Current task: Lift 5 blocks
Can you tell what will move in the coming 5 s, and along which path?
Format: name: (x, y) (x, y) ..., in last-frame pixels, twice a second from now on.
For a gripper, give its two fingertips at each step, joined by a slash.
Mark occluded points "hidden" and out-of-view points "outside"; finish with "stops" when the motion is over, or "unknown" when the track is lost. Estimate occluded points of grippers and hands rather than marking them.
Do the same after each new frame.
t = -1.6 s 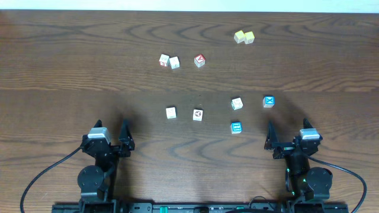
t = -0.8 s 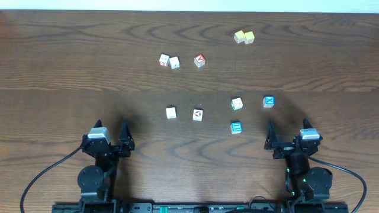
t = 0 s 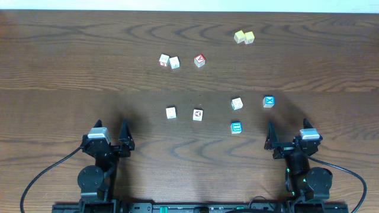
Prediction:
robot's left gripper: (102, 121)/(125, 120) (102, 122)/(125, 120) (102, 121)/(125, 120) (124, 114)/(142, 123) (121, 112)/(142, 114) (146, 121)/(167, 117) (118, 123)/(140, 113) (101, 126)/(121, 112) stops
robot's right gripper: (270, 122)/(302, 119) (270, 122)/(302, 119) (270, 122)/(302, 119) (270, 122)/(302, 119) (272, 121)/(304, 119) (271, 122)/(304, 119) (271, 122)/(304, 119) (257, 127)/(284, 116) (267, 118)/(297, 108) (246, 97)/(268, 95) (250, 98)/(275, 102)

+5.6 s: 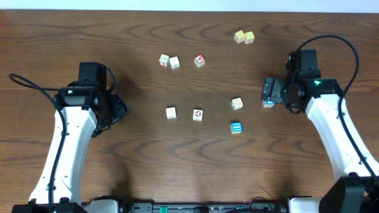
blue X block: (269, 102) hidden (268, 102) (268, 108) (267, 116) (264, 116) stops
robot's right gripper: (265, 91)/(294, 98) (262, 104)/(285, 103) (263, 102)/(277, 101) (265, 104)/(271, 104) (263, 116)/(269, 117) (260, 116)/(266, 116) (258, 116)/(264, 116) (258, 114)/(269, 114) (248, 107)/(262, 107) (225, 103)/(243, 100) (232, 104)/(240, 103)

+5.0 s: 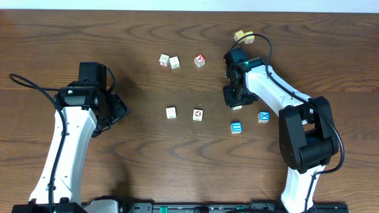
white picture block: (237, 104) (241, 112) (242, 112) (240, 109) (236, 110) (236, 110) hidden hidden hidden hidden hidden
blue letter block: (236, 128) (236, 128) (236, 128) (236, 128) (236, 128) (236, 128) (236, 128) (236, 128) (236, 128) (229, 123) (222, 117)
robot's right gripper: (232, 104)/(240, 103) (237, 111)/(243, 111) (249, 110)/(256, 110) (236, 109)/(242, 109) (231, 112)/(242, 112) (233, 109)/(248, 109) (229, 125)/(244, 123) (228, 131)/(244, 129) (230, 130)/(239, 129) (221, 125)/(228, 124) (213, 113)/(219, 114)

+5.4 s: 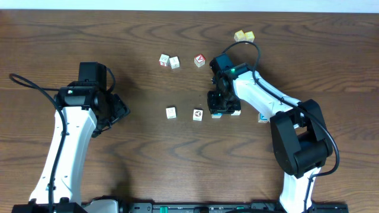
white picture block: (236, 110) (236, 110) (236, 110) (236, 110) (232, 110) (229, 111) (226, 111) (223, 112) stops
robot's right gripper: (213, 112)/(219, 112) (213, 114)/(225, 114) (221, 97)/(235, 97) (244, 106)/(244, 106) (239, 109)/(239, 109) (234, 110)/(234, 110) (230, 109)/(230, 109) (229, 113)/(229, 113) (226, 115)/(226, 115) (242, 103)/(242, 103) (259, 107)/(282, 110)

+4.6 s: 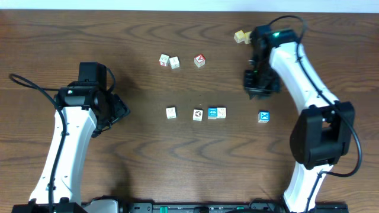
blue X block: (264, 117) (264, 117) (264, 117) (262, 118) (254, 117) (244, 115) (234, 113) stops
robot's right gripper: (251, 98)/(258, 99) (257, 109)/(279, 112) (257, 117)/(267, 117) (256, 117)/(270, 119) (256, 119)/(267, 120) (249, 115)/(256, 116) (228, 111)/(236, 112) (229, 114)/(238, 115) (231, 104)/(243, 105) (256, 99)/(256, 99) (242, 116)/(242, 116)

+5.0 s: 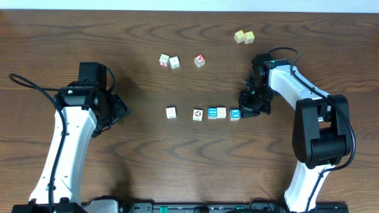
robot's right gripper: (242, 116)/(242, 116) (241, 117)/(241, 117) (239, 117)/(239, 117) (238, 115)/(238, 115) (238, 112)/(238, 112) (234, 112)/(234, 112) (239, 114)/(239, 114) (246, 119)/(246, 119) (249, 99)/(281, 101) (245, 96)/(275, 99) (276, 92)/(307, 100)

